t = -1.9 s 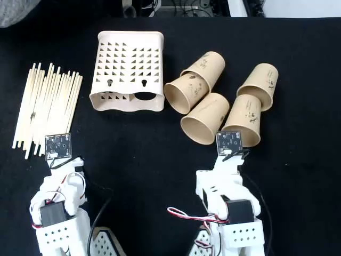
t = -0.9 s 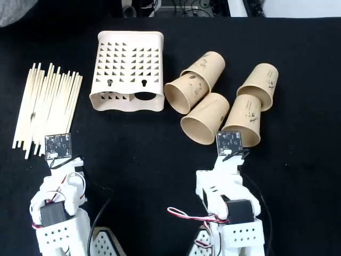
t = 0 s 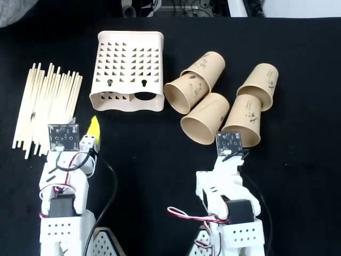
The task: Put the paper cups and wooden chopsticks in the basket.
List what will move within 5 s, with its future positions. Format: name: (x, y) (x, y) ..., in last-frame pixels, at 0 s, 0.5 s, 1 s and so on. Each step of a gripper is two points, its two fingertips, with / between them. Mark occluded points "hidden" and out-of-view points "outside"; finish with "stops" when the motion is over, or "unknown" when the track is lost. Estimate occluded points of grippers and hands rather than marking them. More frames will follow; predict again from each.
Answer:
beige plastic basket: (128, 71) (128, 71) (128, 71) (127, 68) (128, 74) (130, 82) (131, 90) (130, 106) (129, 119) stops
brown paper cup: (205, 119) (205, 119) (205, 119) (205, 119) (212, 122) (221, 125) (230, 128) stops
brown paper cup: (243, 121) (243, 121) (243, 121) (243, 121) (249, 122) (258, 123) (266, 124) stops
brown paper cup: (259, 87) (259, 87) (259, 87) (259, 87) (261, 88) (264, 88) stops
left gripper: (75, 118)/(95, 116) (76, 109)/(97, 109) (79, 97)/(101, 97) (87, 87)/(102, 88) (87, 86)/(99, 86) (85, 87)/(95, 87) (83, 88)/(90, 87) (80, 98)/(88, 97) (77, 108)/(93, 106) (67, 110)/(106, 108) (37, 137)/(49, 136)

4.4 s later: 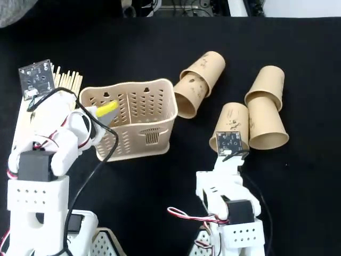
beige plastic basket: (129, 119) (128, 120) (127, 121) (127, 121) (127, 121) (127, 121) (127, 121) (127, 121) (126, 122) (125, 125) (122, 130)
brown paper cup: (189, 96) (189, 96) (189, 96) (189, 96) (189, 96) (189, 96) (189, 96) (188, 97) (185, 99) (195, 98) (212, 96)
brown paper cup: (204, 73) (204, 73) (204, 73) (204, 73) (204, 73) (204, 73) (204, 73) (202, 72) (198, 71) stops
left gripper: (72, 105)/(118, 102) (43, 131)/(60, 130) (37, 146)/(43, 145) (50, 156)/(55, 155) (54, 161)/(59, 160) stops
right gripper: (213, 169)/(217, 168) (213, 169)/(217, 168) (213, 169)/(217, 168) (212, 168)/(218, 167) (207, 145)/(222, 145) (197, 136)/(225, 131) (191, 121)/(228, 107) (190, 110)/(221, 96) (192, 104)/(206, 96) (208, 95)/(215, 91) (233, 84)/(241, 83)

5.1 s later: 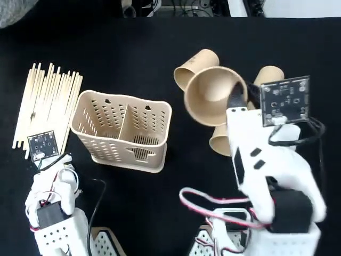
brown paper cup: (215, 96) (161, 107) (141, 117) (144, 124) stops
brown paper cup: (197, 70) (197, 70) (197, 70) (197, 70) (197, 70) (196, 70) (196, 72) (194, 83) (193, 93) (185, 106) (163, 125)
right gripper: (238, 82)/(246, 81) (180, 90)/(187, 86) (156, 99)/(164, 94) (164, 101)/(175, 94) (180, 91)/(195, 80) (187, 85)/(206, 67) (193, 80)/(215, 58) (196, 81)/(212, 66) (199, 82)/(210, 73) (194, 89)/(201, 84) (169, 109)/(175, 103)

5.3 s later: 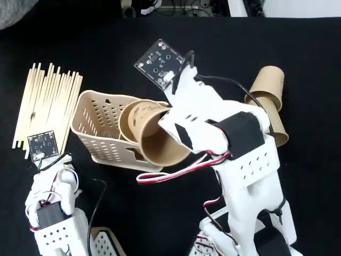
brown paper cup: (144, 124) (144, 124) (143, 123) (143, 124) (143, 126) (143, 132) (144, 125) stops
brown paper cup: (158, 133) (150, 118) (147, 112) (142, 120) (143, 123) (143, 131) (144, 122) stops
brown paper cup: hidden hidden hidden (231, 129) (231, 129) (231, 129) (231, 129) (231, 129) (231, 129) (231, 129) (224, 142)
right gripper: (163, 114)/(169, 109) (157, 101)/(163, 96) (147, 99)/(154, 94) (144, 109)/(151, 103) (148, 111)/(155, 106) (144, 128)/(150, 123) (140, 117)/(147, 111) (182, 127)/(192, 118) (214, 140)/(229, 120) (226, 145)/(238, 123) (227, 145)/(232, 136)

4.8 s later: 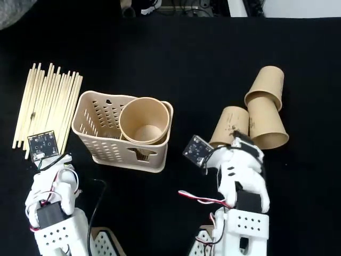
brown paper cup: (230, 133) (215, 155) (211, 145) (183, 137) (155, 130) (139, 125) (141, 123) (143, 120) stops
brown paper cup: (267, 124) (265, 124) (265, 124) (265, 124) (265, 124) (265, 124) (265, 124) (265, 124) (265, 124) (262, 125) (251, 135)
right gripper: (230, 141)/(235, 132) (223, 150)/(229, 143) (220, 138)/(226, 133) (193, 126)/(199, 120) (166, 113)/(172, 108) (165, 110)/(173, 103) (203, 121)/(215, 110) (242, 132)/(257, 117) (261, 139)/(277, 118) (268, 136)/(277, 124) (260, 136)/(267, 129)

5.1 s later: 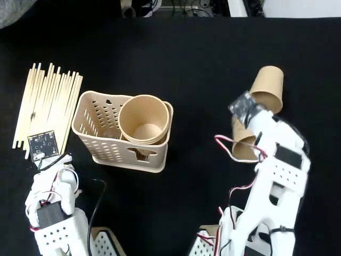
brown paper cup: (248, 138) (230, 137) (183, 137) (148, 125) (145, 120) stops
brown paper cup: (266, 90) (264, 89) (264, 89) (264, 89) (264, 89) (264, 89) (264, 89) (264, 89) (262, 91) (260, 92) (259, 93)
right gripper: (258, 136)/(265, 130) (247, 129)/(254, 125) (200, 121)/(207, 117) (168, 102)/(175, 98) (163, 94)/(172, 90) (158, 95)/(193, 68) (225, 95)/(257, 72) (261, 104)/(293, 80) (264, 100)/(286, 83) (266, 95)/(280, 85) (268, 92)/(275, 87)

